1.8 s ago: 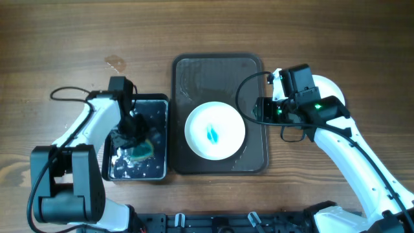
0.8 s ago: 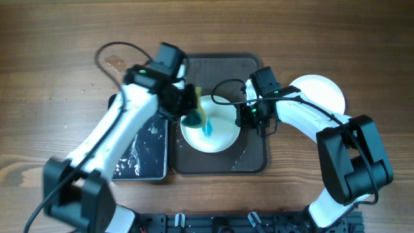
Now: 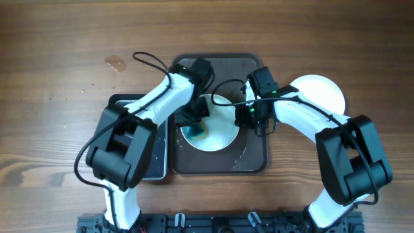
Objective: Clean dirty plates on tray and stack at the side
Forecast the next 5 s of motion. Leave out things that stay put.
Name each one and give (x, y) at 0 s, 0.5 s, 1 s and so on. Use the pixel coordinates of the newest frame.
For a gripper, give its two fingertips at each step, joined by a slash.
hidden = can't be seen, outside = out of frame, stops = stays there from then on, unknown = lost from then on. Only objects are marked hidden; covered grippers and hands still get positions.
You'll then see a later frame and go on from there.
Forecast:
green and yellow sponge: (196, 127) (208, 115) (233, 120) (204, 123) (162, 131) (144, 148) (141, 142) hidden hidden hidden hidden
white plate: (210, 122) (219, 115) (219, 115) (214, 118) (212, 120) (209, 119) (196, 115) (173, 107) (149, 99) (138, 95) (213, 76)
robot's left gripper: (193, 124)/(193, 124) (212, 113)/(212, 113) (236, 124)/(236, 124) (189, 123)/(189, 123) (154, 118)/(154, 118) (139, 143)/(146, 138) (84, 124)/(108, 97) (72, 131)/(96, 100) stops
robot's right gripper: (238, 123)/(238, 123) (244, 121)/(244, 121) (245, 121)/(245, 121) (240, 124)/(240, 124) (240, 124)/(240, 124) (241, 124)/(242, 124) (223, 103)/(223, 103) (168, 95)/(169, 95) (158, 81)/(158, 80) (155, 87)/(155, 87) (168, 78)/(168, 78)

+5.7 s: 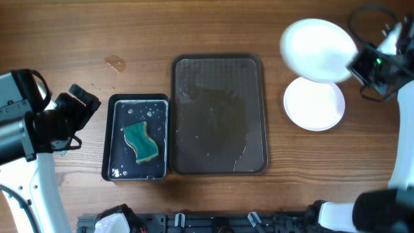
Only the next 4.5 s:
white plate: (318, 50) (318, 93) (316, 95) stops
robot's left gripper: (73, 131)/(96, 100) (73, 131)/(96, 100) (73, 131)/(96, 100) (73, 131)/(96, 100) (73, 131)/(96, 100) (73, 131)/(96, 100) (73, 131)/(96, 100) (100, 91)/(132, 84) (112, 119)/(142, 119) (120, 125)/(148, 123)
robot's right gripper: (352, 70)/(352, 70) (339, 101)/(351, 112) (274, 136)/(302, 128) (291, 115)/(328, 102) (283, 127)/(319, 117) (277, 126)/(311, 116) stops

